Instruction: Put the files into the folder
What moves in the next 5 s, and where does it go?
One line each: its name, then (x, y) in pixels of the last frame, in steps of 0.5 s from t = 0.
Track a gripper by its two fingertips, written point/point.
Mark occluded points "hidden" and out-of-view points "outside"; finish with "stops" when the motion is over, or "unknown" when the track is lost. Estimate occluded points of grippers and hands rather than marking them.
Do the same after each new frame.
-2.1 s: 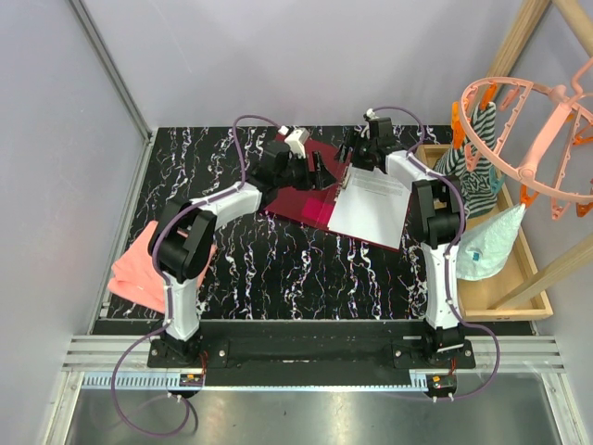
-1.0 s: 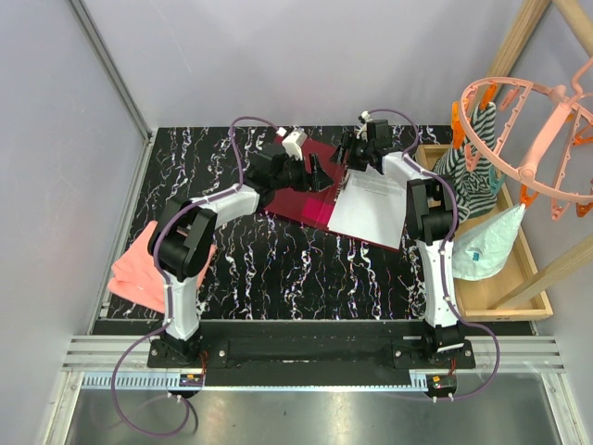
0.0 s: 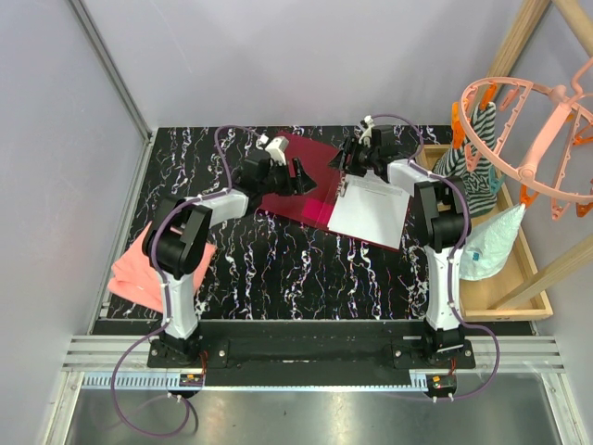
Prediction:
robot's left gripper: (299, 184)/(315, 183) (261, 165)/(281, 163) (237, 181)/(258, 176) (239, 186)/(259, 181) (240, 186)/(259, 181) (241, 185)/(260, 181) (242, 185)/(260, 181) (242, 184)/(260, 181) (285, 178)/(300, 176) (314, 199)/(315, 198) (312, 200)/(312, 200)
robot's right gripper: (328, 166)/(340, 170) (327, 170)/(345, 180) (332, 168)/(343, 184) (337, 181)/(340, 191) (338, 173)/(341, 183) (338, 173)/(340, 179) (338, 172)/(339, 180) (338, 178)/(339, 179) (336, 186)/(336, 186) (336, 197)/(336, 197) (346, 200)/(346, 200)

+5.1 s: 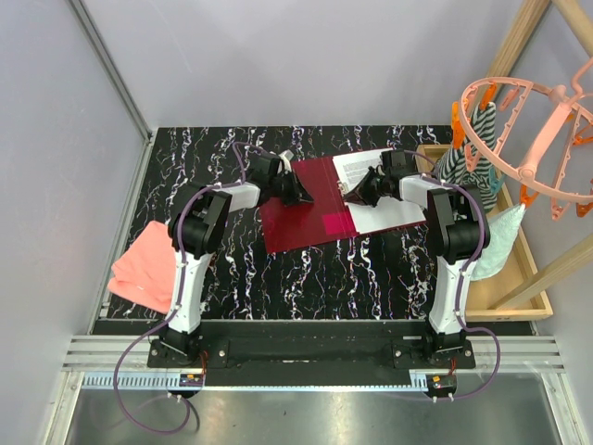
red folder: (336, 198) (330, 211) (324, 222) (329, 223) (329, 224) (330, 224) (329, 222) (327, 218) (329, 219) (333, 225) (348, 230)
white printed paper sheets: (376, 190) (375, 210) (369, 222) (372, 222) (373, 221) (374, 221) (373, 223) (370, 226) (370, 230) (378, 230) (393, 229)
robot's left gripper: (312, 200)/(312, 200) (325, 202)/(328, 202) (326, 216)/(326, 216) (327, 216)/(327, 216) (326, 215)/(326, 215) (326, 216)/(326, 216) (327, 216)/(327, 216) (329, 216)/(329, 216) (329, 217)/(329, 217) (285, 204)/(300, 203) (242, 248)/(262, 240)
robot's right gripper: (347, 201)/(347, 201) (332, 219)/(332, 219) (331, 227)/(331, 227) (338, 231)/(338, 231) (339, 231)/(339, 231) (343, 234)/(343, 234) (337, 234)/(337, 234) (331, 228)/(331, 228) (329, 226)/(331, 229) (327, 225)/(340, 233) (338, 232)/(359, 237)

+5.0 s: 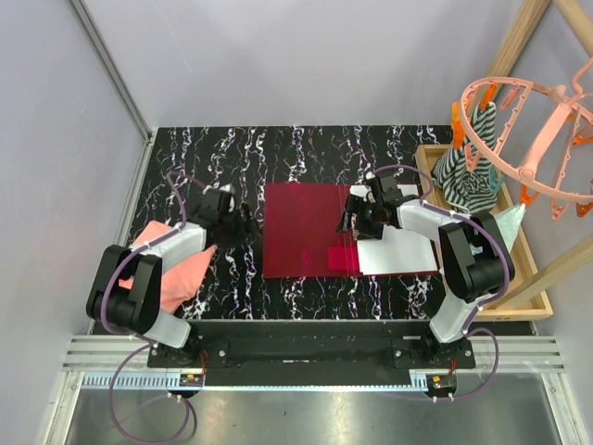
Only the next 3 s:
red folder: (347, 230) (348, 231) (348, 231) (329, 228) (309, 226) (299, 225) (305, 225)
white printed paper sheets: (393, 229) (394, 229) (394, 229) (361, 228) (328, 227) (307, 226) hidden
robot's left gripper: (243, 242)/(263, 234) (251, 246)/(271, 236) (268, 251)/(283, 240) (275, 240)/(275, 240) (228, 217)/(228, 217) (280, 199)/(293, 201) (336, 243)/(352, 242)
robot's right gripper: (337, 232)/(357, 237) (340, 227)/(361, 230) (328, 250)/(352, 245) (328, 250)/(352, 245) (330, 243)/(356, 239) (346, 224)/(374, 227) (369, 230)/(397, 237)

